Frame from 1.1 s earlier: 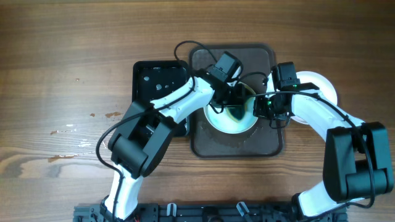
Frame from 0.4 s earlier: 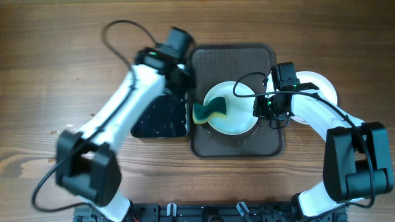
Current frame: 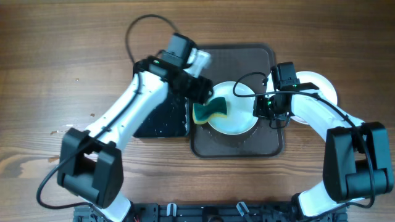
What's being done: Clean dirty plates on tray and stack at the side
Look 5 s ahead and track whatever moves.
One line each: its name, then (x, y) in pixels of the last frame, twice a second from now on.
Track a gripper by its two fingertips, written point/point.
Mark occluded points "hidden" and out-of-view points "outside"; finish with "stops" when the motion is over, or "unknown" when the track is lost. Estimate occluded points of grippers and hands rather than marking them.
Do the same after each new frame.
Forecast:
green and yellow sponge: (210, 110) (202, 110) (152, 112) (154, 110) stops
white plate: (231, 108) (231, 108) (227, 106) (200, 91) (166, 77) (169, 74) (171, 72) (220, 58) (298, 48) (308, 97) (308, 97)
robot's left gripper: (191, 85)/(212, 94) (212, 108)/(212, 108) (152, 107)/(156, 106) (117, 97)/(147, 85) (106, 97)/(137, 85) stops
robot's right gripper: (258, 113)/(258, 113) (258, 113)/(258, 113) (258, 111)/(258, 111) (226, 85)/(226, 85) (195, 66)/(195, 66) (195, 65)/(195, 65) (194, 64)/(195, 64) (209, 58)/(209, 58) (338, 80)/(338, 81) (318, 96)/(332, 106) (276, 113)/(305, 105)

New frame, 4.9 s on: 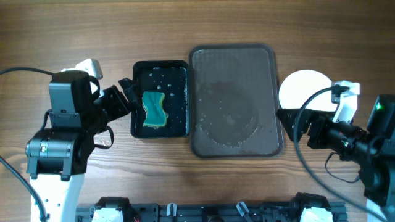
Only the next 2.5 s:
robot's left gripper: (107, 98)/(138, 85) (107, 97)/(138, 85) (107, 98)/(138, 85) (94, 89)/(130, 85) (115, 117)/(146, 120) (117, 116)/(148, 120)
robot's right gripper: (279, 112)/(305, 113) (257, 133)/(286, 114) (251, 132)/(281, 112) stops

